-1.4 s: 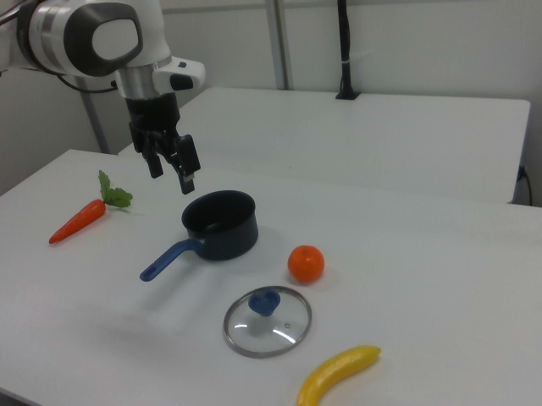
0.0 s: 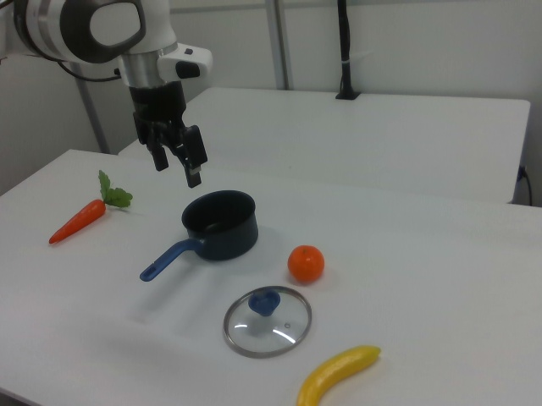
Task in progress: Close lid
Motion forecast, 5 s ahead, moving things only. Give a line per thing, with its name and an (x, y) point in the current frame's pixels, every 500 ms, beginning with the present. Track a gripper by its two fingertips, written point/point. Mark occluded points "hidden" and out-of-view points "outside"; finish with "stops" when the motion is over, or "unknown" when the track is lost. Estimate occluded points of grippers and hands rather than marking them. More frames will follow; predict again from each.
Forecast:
gripper: (195, 185)/(165, 171) (198, 182)/(168, 167) (205, 179)/(173, 165) (208, 181)/(178, 166) (224, 184)/(203, 166) (249, 220)/(232, 197) (260, 271)/(247, 245) (268, 307)/(253, 279) (271, 308)/(256, 281) (274, 310)/(258, 285) (271, 317)/(257, 292)

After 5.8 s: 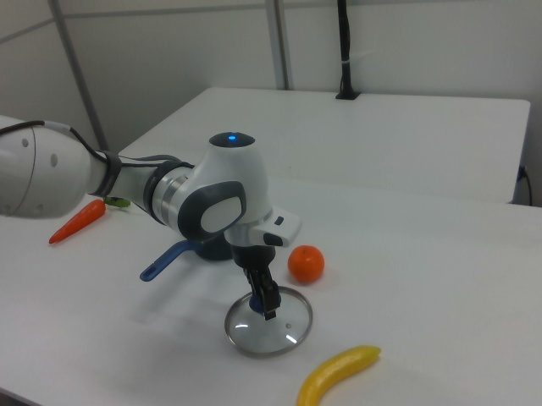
glass lid with blue knob: (268, 321) (258, 281) (247, 242) (234, 230) (221, 217) (210, 206) (213, 207) (215, 207) (217, 208) (215, 211) (213, 213)
gripper: (271, 317)/(260, 299) (272, 294)/(261, 276) (251, 238)/(240, 222) (211, 211)/(204, 198) (197, 206)/(191, 194) (209, 203)/(205, 190) (213, 202)/(210, 188) (214, 205)/(211, 191) (214, 206)/(211, 192) (214, 210)/(211, 194) (210, 217)/(208, 205)

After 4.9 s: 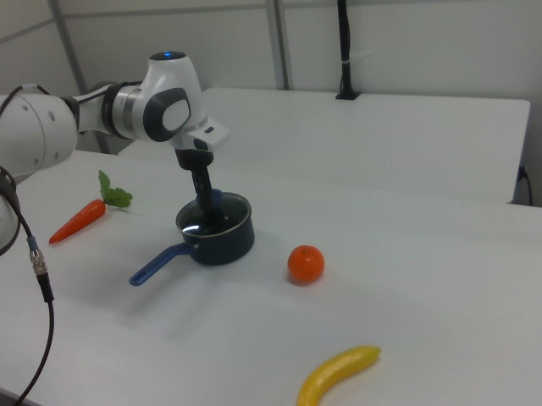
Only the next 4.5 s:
gripper: (210, 216)/(208, 204) (209, 217)/(208, 200) (211, 215)/(210, 201) (214, 211)/(213, 197) (216, 211)/(215, 196) (215, 214)/(213, 191) (205, 196)/(193, 173) (187, 203)/(158, 187) (189, 211)/(158, 195) (193, 207)/(162, 191)

